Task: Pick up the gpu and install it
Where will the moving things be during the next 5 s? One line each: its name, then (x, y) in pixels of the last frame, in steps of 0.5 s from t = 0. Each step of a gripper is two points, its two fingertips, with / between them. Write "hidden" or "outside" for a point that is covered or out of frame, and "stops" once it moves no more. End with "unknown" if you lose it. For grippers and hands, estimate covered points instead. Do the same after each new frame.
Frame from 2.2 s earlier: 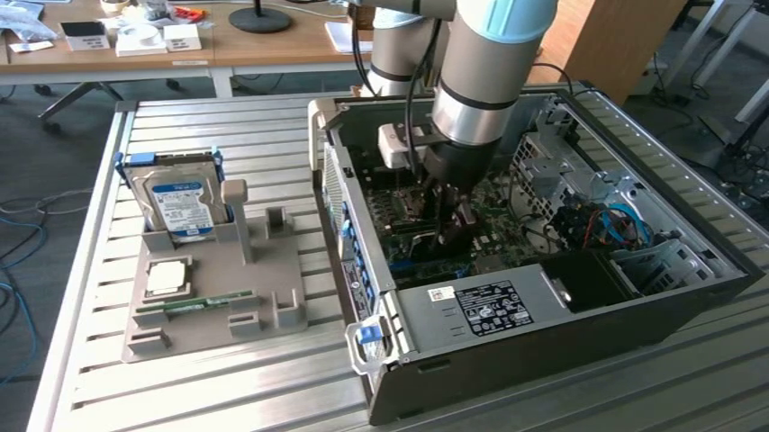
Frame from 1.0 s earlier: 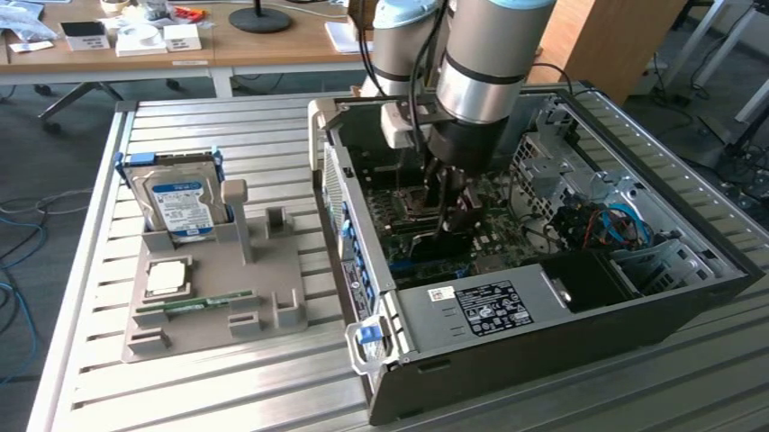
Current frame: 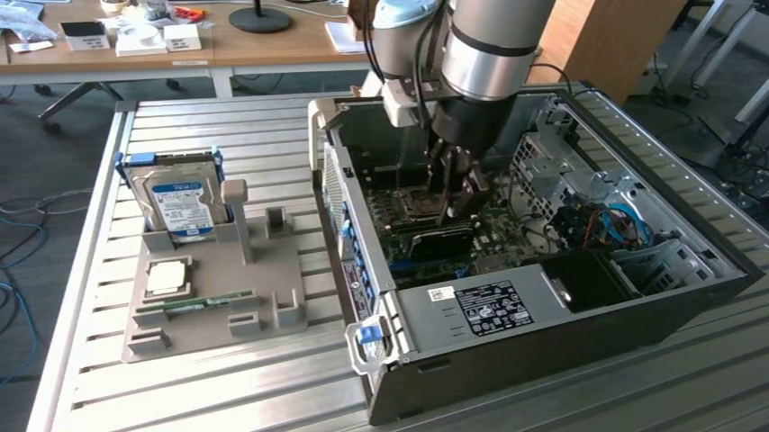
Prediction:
gripper: (435, 194)/(448, 223) (436, 190)/(449, 218) (437, 187)/(449, 215) (437, 186)/(450, 214) (437, 186)/(450, 214) (437, 186)/(450, 214) (438, 190)/(448, 212) (440, 197)/(445, 206) stops

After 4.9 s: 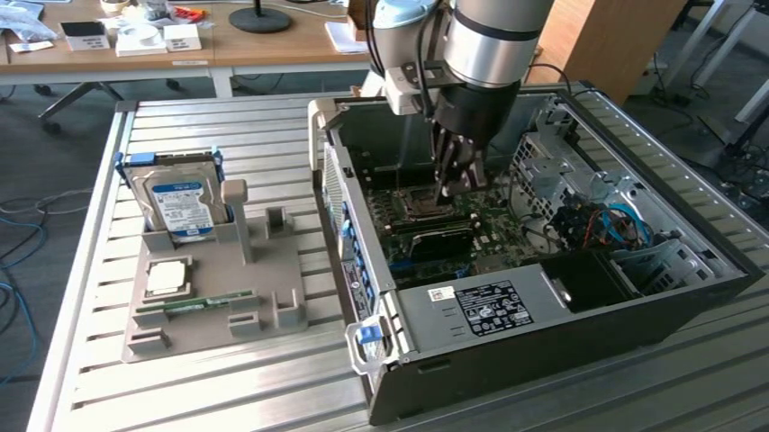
gripper: (442, 203)/(442, 203) (441, 208)/(441, 208) (440, 212)/(440, 212) (440, 212)/(440, 213) (439, 217)/(439, 217) (438, 220)/(438, 221) (438, 221)/(438, 222) (437, 221)/(437, 222) (435, 225)/(436, 225) stops

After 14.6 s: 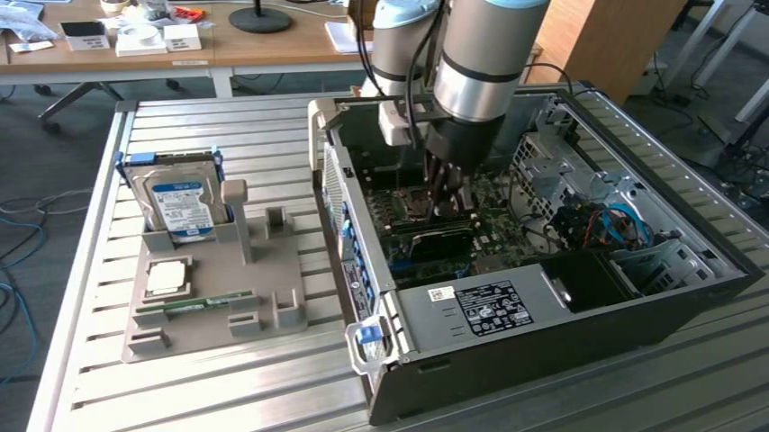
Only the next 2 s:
gripper: (436, 219)/(436, 220) (438, 210)/(438, 211) (440, 202)/(440, 203) (442, 197)/(442, 197) (442, 196)/(442, 197)

